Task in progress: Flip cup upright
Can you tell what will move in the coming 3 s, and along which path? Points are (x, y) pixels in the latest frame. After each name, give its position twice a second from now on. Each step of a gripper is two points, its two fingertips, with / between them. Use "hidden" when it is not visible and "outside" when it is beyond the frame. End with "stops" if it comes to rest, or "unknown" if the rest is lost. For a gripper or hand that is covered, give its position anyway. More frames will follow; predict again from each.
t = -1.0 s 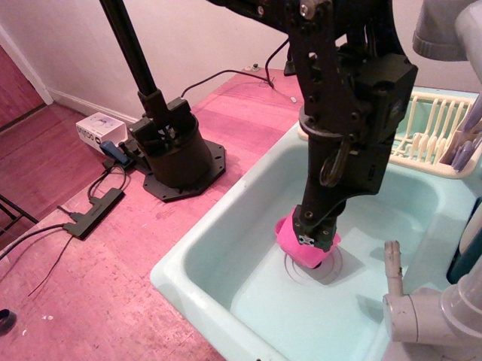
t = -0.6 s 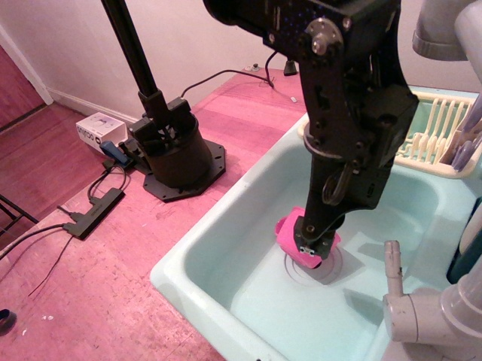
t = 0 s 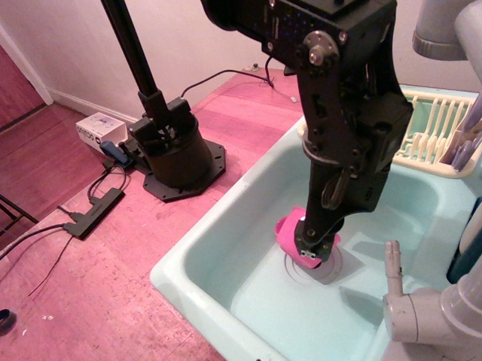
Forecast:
pink plastic cup: (307, 238) (303, 243) (300, 246) (291, 255) (295, 260) stops
black robot gripper: (325, 260)/(340, 215) (300, 277)/(319, 232) (289, 268)/(305, 238) (278, 280)/(294, 250) (271, 296)/(293, 250) (269, 302)/(294, 250) (269, 302)/(294, 250)

